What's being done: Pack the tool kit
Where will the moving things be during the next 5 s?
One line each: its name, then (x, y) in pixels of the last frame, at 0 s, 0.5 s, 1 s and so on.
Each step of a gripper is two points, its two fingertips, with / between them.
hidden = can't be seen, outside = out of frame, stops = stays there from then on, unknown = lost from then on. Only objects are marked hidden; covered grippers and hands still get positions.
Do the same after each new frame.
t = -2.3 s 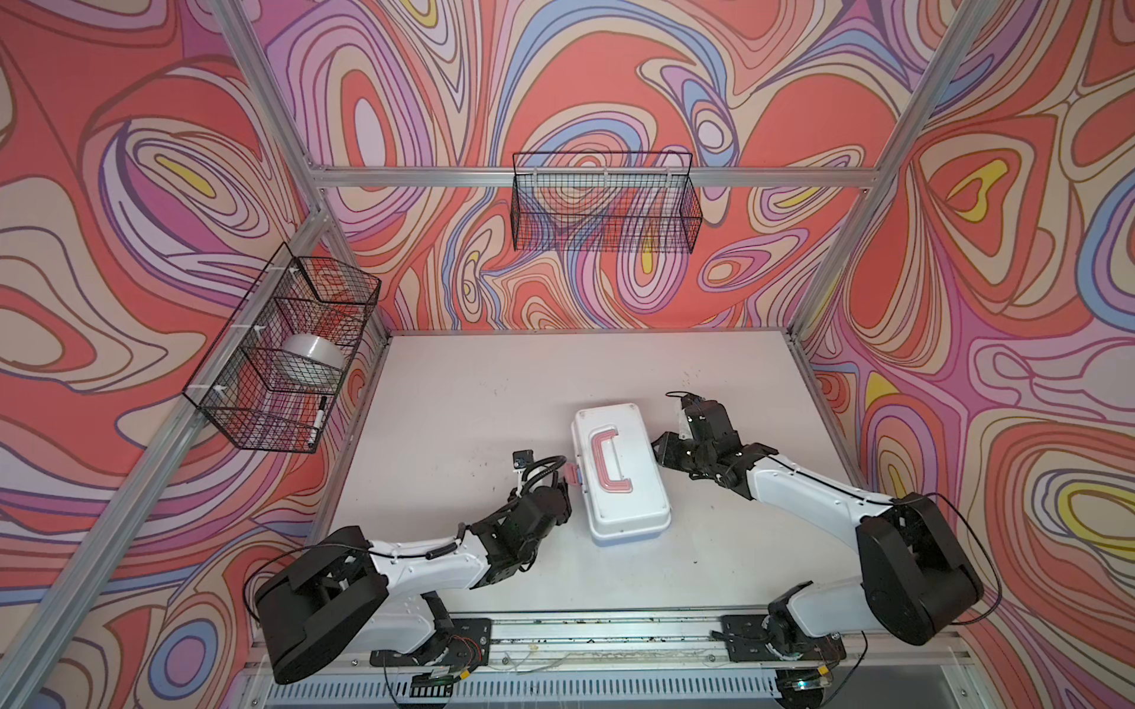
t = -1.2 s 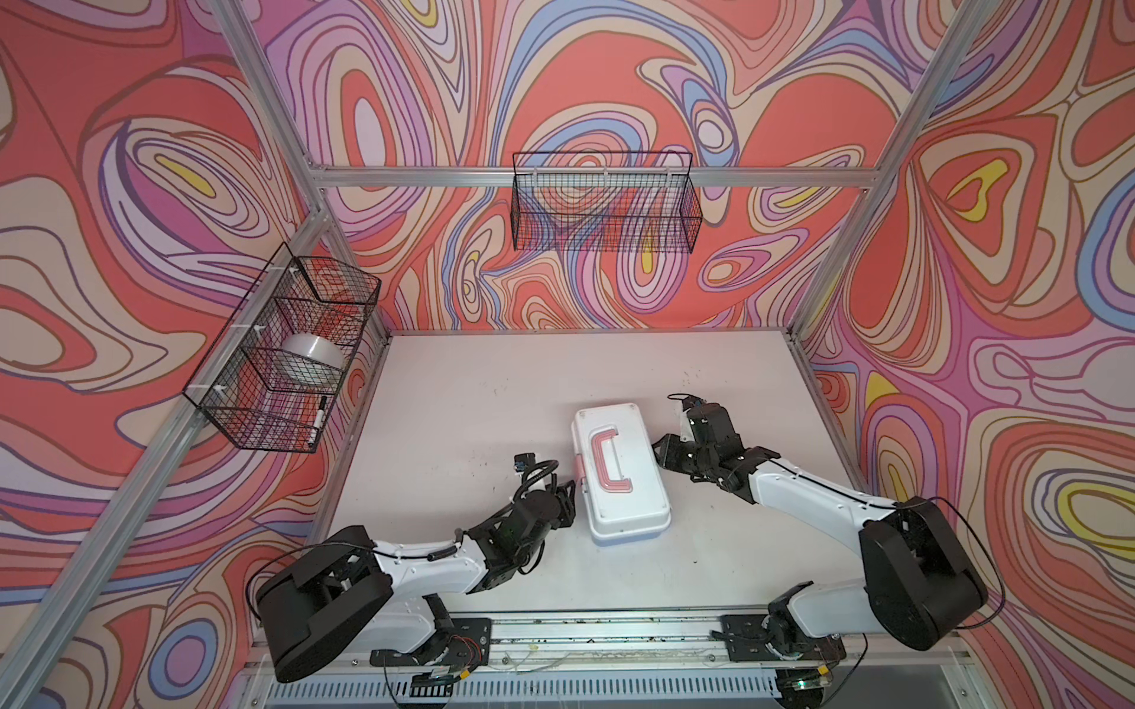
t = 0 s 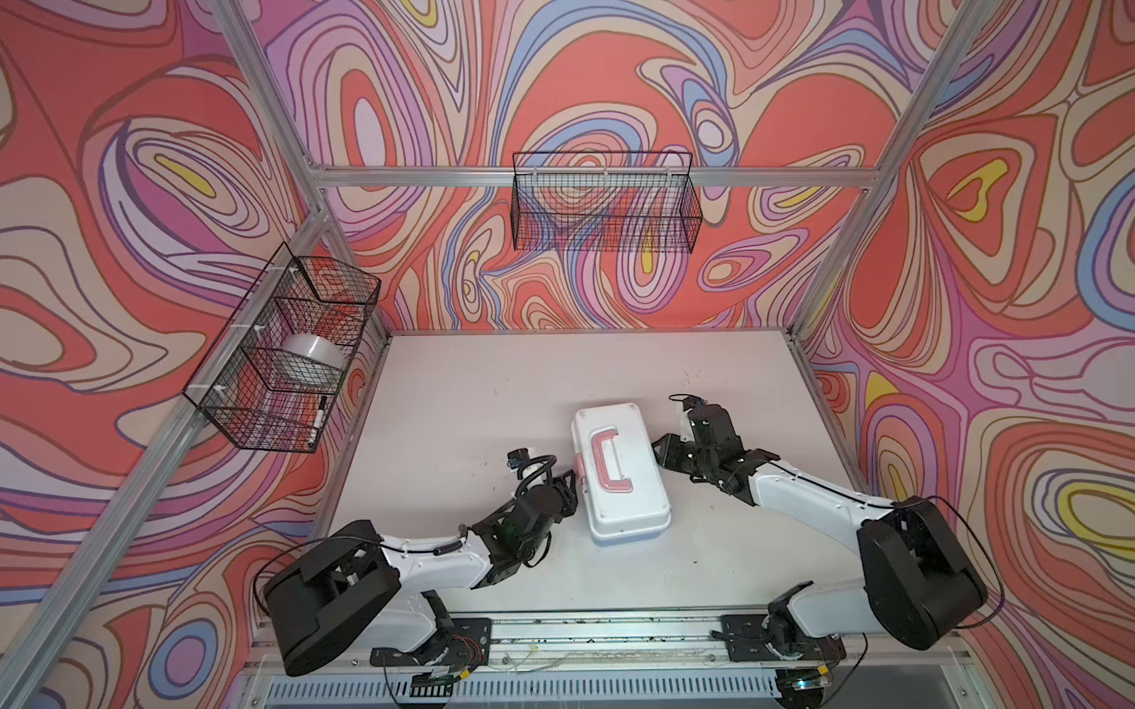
robot's left gripper: (557, 479)/(574, 473) (560, 477)/(574, 470) (562, 474)/(575, 467) (570, 472)/(579, 466) (576, 475)/(581, 472) (572, 476)/(576, 474) (574, 474)/(577, 472) (576, 470)/(580, 468) (575, 461)/(576, 460) stops

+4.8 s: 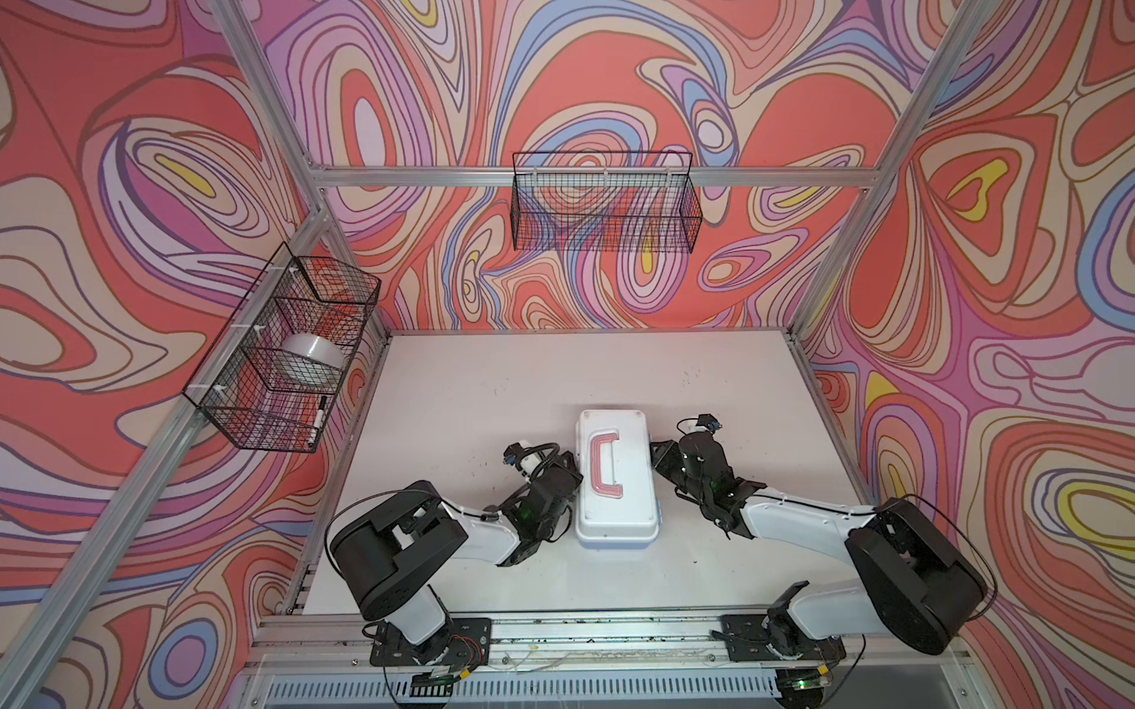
white tool box with pink handle: (615, 479) (613, 472) (616, 478) (616, 483) (608, 488) (607, 489) (607, 489) (585, 491) stops
robot's left gripper: (573, 457)/(574, 457) (572, 452)/(573, 450) (570, 459)/(573, 455) (571, 465)/(576, 459) (559, 475)/(568, 464) (539, 485)/(562, 469) (529, 479)/(564, 467) (544, 453)/(578, 442) (509, 481)/(545, 468) (492, 524)/(520, 504) (518, 520)/(537, 501)
robot's right gripper: (647, 449)/(652, 453) (645, 445)/(650, 450) (651, 450)/(656, 456) (655, 460)/(665, 469) (644, 467)/(658, 474) (638, 467)/(652, 474) (639, 467)/(652, 474) (620, 479)/(633, 483) (639, 458)/(653, 462) (623, 436)/(636, 438) (582, 434)/(593, 434)

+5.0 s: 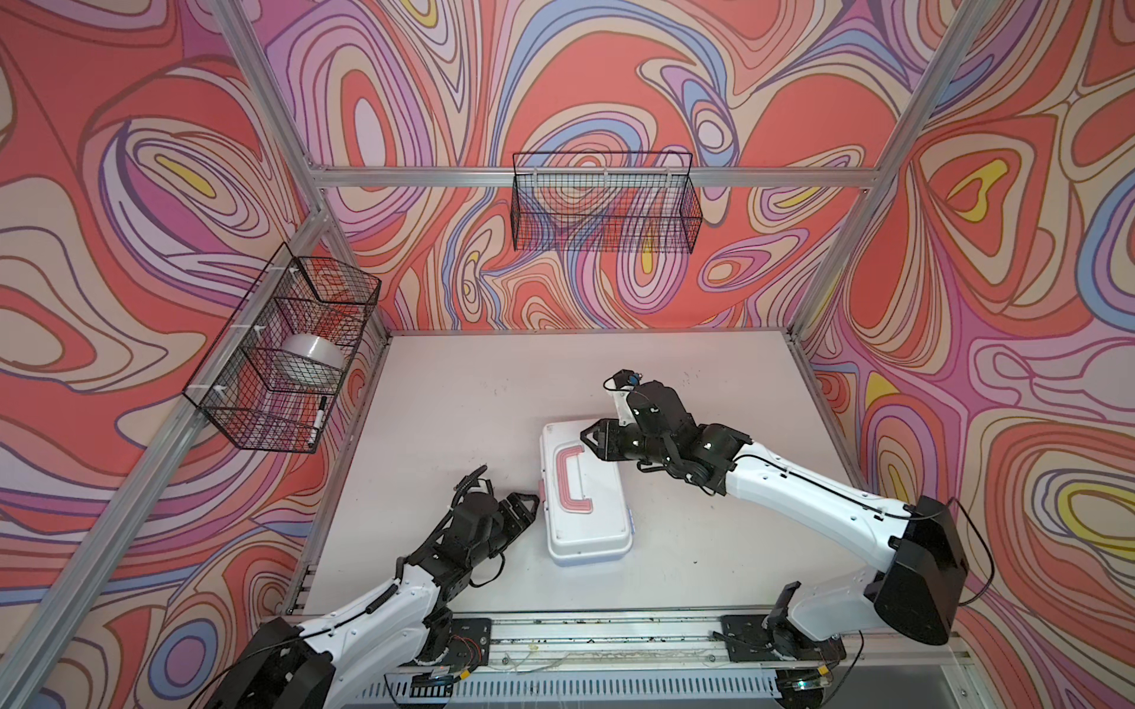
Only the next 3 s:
robot's left gripper: (518, 520)/(537, 501) (502, 511)/(525, 491) (461, 474)/(502, 456) (410, 449)/(455, 436) (423, 440)/(466, 433) stops
robot's right gripper: (582, 434)/(593, 434) (594, 429)/(606, 429) (690, 434)/(720, 444) (708, 448)/(751, 459) (726, 424)/(771, 434) (725, 412)/(766, 418) (721, 408)/(762, 412)

